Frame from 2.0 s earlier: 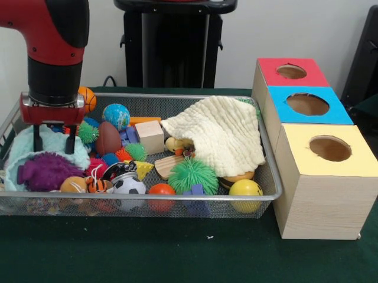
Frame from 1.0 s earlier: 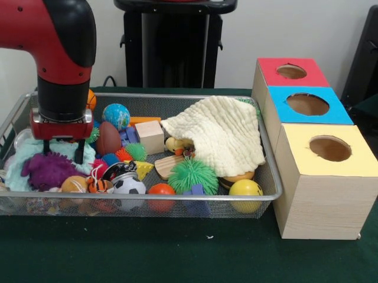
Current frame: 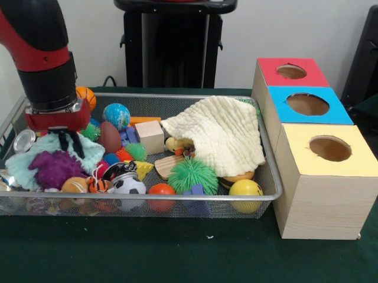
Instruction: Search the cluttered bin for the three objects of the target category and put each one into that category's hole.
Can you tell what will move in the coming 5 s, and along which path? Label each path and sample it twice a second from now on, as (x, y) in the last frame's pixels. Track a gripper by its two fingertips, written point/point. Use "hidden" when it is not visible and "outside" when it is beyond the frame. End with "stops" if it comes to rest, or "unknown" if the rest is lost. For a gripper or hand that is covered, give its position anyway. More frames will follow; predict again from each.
mint green cloth: (56, 158) (96, 142) (130, 137) (148, 132) (164, 133) (186, 127) (211, 120) (228, 118) (219, 125) (196, 133) (172, 136)
cream cloth: (220, 134) (220, 134) (220, 134) (222, 134) (225, 134) (230, 134) (230, 133) (229, 133) (228, 133) stops
purple spiky toy: (56, 169) (77, 163) (91, 160) (98, 159) (93, 159) (91, 160) stops
long orange building block: hidden (54, 110) (49, 117) (44, 122) stops
blue googly-eyed puffer ball: hidden hidden (76, 147) (80, 145) (89, 146) (92, 147) (89, 147) stops
multicolored rope toy: hidden (48, 126) (54, 121) (57, 119) stops
multicolored spiky caterpillar: (74, 133) (70, 128) (68, 133) (69, 136) (68, 138) (68, 138) (66, 138) stops
gripper: (73, 161)/(72, 161) (111, 148)/(110, 148) (149, 141)/(149, 141) (169, 133)/(169, 134) (180, 128)/(180, 128) (200, 118)/(199, 118) (227, 110)/(226, 110) (242, 106)/(241, 106) (241, 111)/(220, 116) (204, 123)/(183, 127) (161, 119)/(140, 122)

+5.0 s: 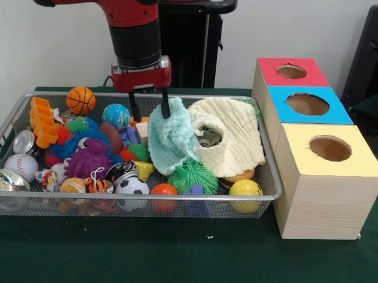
mint green cloth: (172, 136) (169, 134) (164, 146) stops
gripper: (161, 118)/(140, 122) (147, 111)/(127, 114) (125, 116)/(104, 118) (105, 113)/(83, 115) (86, 103)/(63, 105) (66, 101)/(42, 102) (40, 111)/(16, 111) (42, 121)/(18, 122) (63, 123)/(40, 125) (66, 124)/(45, 126) (62, 125)/(41, 128)

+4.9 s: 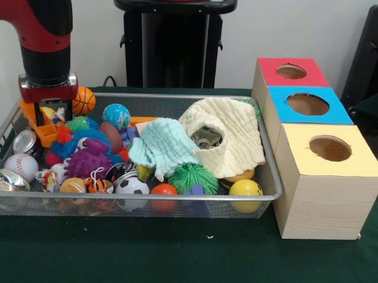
mint green cloth: (164, 146) (164, 146) (164, 146) (166, 146) (172, 145) (180, 146) (186, 148) (188, 149) hidden hidden hidden
purple spiky toy: (89, 160) (89, 160) (90, 160) (94, 160) (97, 162) (98, 163) (93, 164) (76, 167) (64, 170) stops
long orange building block: (39, 122) (38, 121) (45, 137) (55, 137) (74, 132) (96, 126) (120, 120) (145, 114) (169, 114) (183, 114) (173, 118)
blue googly-eyed puffer ball: (84, 130) (84, 130) (81, 133) (90, 131) (109, 125) (133, 120) (158, 122) (182, 130) (199, 138) (206, 143) (201, 142)
blue googly-eyed puffer ball: (87, 147) (87, 147) (88, 148) (97, 147) (112, 147) (127, 149) (134, 155) (135, 162) (141, 166) stops
multicolored rope toy: (57, 118) (56, 117) (57, 127) (69, 123) (89, 117) (111, 110) (135, 106) (160, 104) (183, 105) (198, 108) (187, 112)
small orange basketball: (81, 100) (80, 101) (80, 101) (86, 103) (97, 103) (103, 101) hidden (104, 120) (100, 134) stops
blue globe ball: (116, 117) (116, 117) (116, 117) (116, 118) hidden hidden hidden hidden (140, 116) stops
brown toy football: (110, 138) (110, 138) (110, 138) (116, 138) (133, 136) (154, 137) (168, 145) (172, 152) hidden hidden hidden
wooden cube: (149, 137) (149, 137) (149, 137) (152, 136) (158, 134) (164, 133) hidden hidden hidden (161, 133) (161, 133)
multicolored spiky caterpillar: (64, 138) (64, 138) (63, 144) (71, 142) (89, 135) (110, 129) (135, 130) (160, 144) (174, 158) stops
yellow cheese wedge: (145, 171) (145, 171) (145, 171) (146, 172) (149, 174) (153, 176) (158, 177) (159, 177) hidden hidden hidden
black soda can: (29, 145) (29, 145) (28, 152) (31, 152) stops
gripper: (63, 125)/(42, 128) (63, 131)/(43, 134) (53, 148)/(51, 148) (63, 149)/(62, 150) (83, 143)/(83, 143) (107, 136)/(107, 136) (133, 129)/(132, 129) (156, 124)/(155, 124) (180, 119)/(180, 120) (199, 117)/(198, 117) (183, 127)/(182, 127)

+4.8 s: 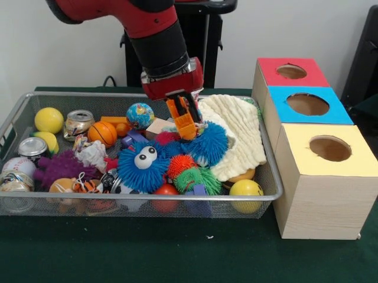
long orange building block: (181, 118) (160, 117) (126, 119) (82, 120) (46, 121) (41, 130) (49, 134) stops
blue googly-eyed puffer ball: (206, 143) (194, 139) (167, 126) (118, 137) (92, 141) (96, 144) (102, 148) stops
blue googly-eyed puffer ball: (143, 166) (139, 165) (135, 164) stops
multicolored rope toy: (197, 110) (173, 114) (140, 115) (97, 121) (64, 124) (57, 122) (62, 120) stops
multicolored spiky caterpillar: (177, 159) (171, 158) (166, 154) (163, 151) stops
gripper: (192, 123)/(192, 123) (166, 126)/(166, 126) (134, 124)/(134, 124) (89, 128)/(89, 128) (48, 128)/(48, 128) (48, 127)/(25, 127) (47, 129)/(24, 129) (49, 131)/(24, 132) (41, 139)/(14, 139) (63, 142)/(35, 144) (104, 146)/(77, 148)

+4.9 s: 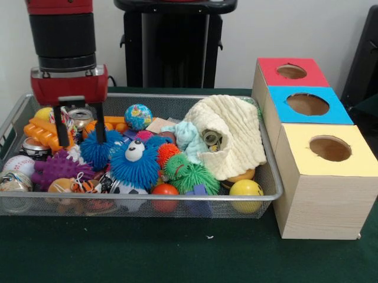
blue googly-eyed puffer ball: (102, 148) (102, 148) (102, 148) (102, 148) (101, 148) (99, 149) (95, 150) (90, 152) (87, 151) (83, 149) (74, 149)
gripper: (90, 145)/(63, 147) (112, 145)/(85, 148) (103, 143)/(77, 144) (100, 143)/(76, 144) (121, 147)/(99, 148) (139, 150)/(119, 151) (136, 159)/(115, 159) (126, 169)/(108, 169) (118, 169)/(108, 169) (110, 164)/(100, 165) (86, 164)/(86, 164)

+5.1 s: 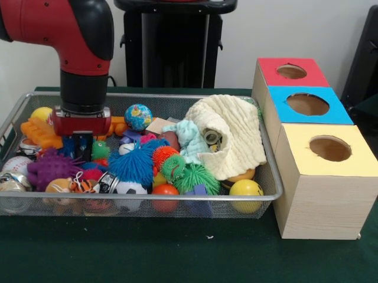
mint green cloth: (190, 140) (190, 140) (190, 140) (190, 140) (190, 140) (190, 140) (190, 140) (190, 140) (193, 142) (196, 143) (199, 144)
long orange building block: (43, 134) (40, 134) (40, 134) (34, 134) (31, 134) (32, 132) (37, 132) (40, 132) stops
blue googly-eyed puffer ball: (72, 149) (70, 149) (70, 149) (74, 147) (75, 146) (76, 146) stops
brown toy football: (168, 142) (168, 142) (168, 142) (168, 142) (168, 142) (168, 142) (168, 142) (168, 142) (174, 144) (177, 146) (173, 144)
multicolored spiky caterpillar: (161, 154) (161, 154) (161, 154) (161, 154) (161, 154) (161, 154) (161, 154) (161, 154) (160, 153) (154, 151) (154, 151)
gripper: (80, 167)/(80, 167) (76, 169)/(76, 169) (75, 169)/(75, 169) (45, 165)/(45, 165) (40, 161)/(34, 161) (44, 157)/(33, 158) (76, 153)/(55, 155) (142, 137)/(123, 141) (182, 133)/(164, 138) (200, 131)/(181, 136) (222, 124)/(204, 129)

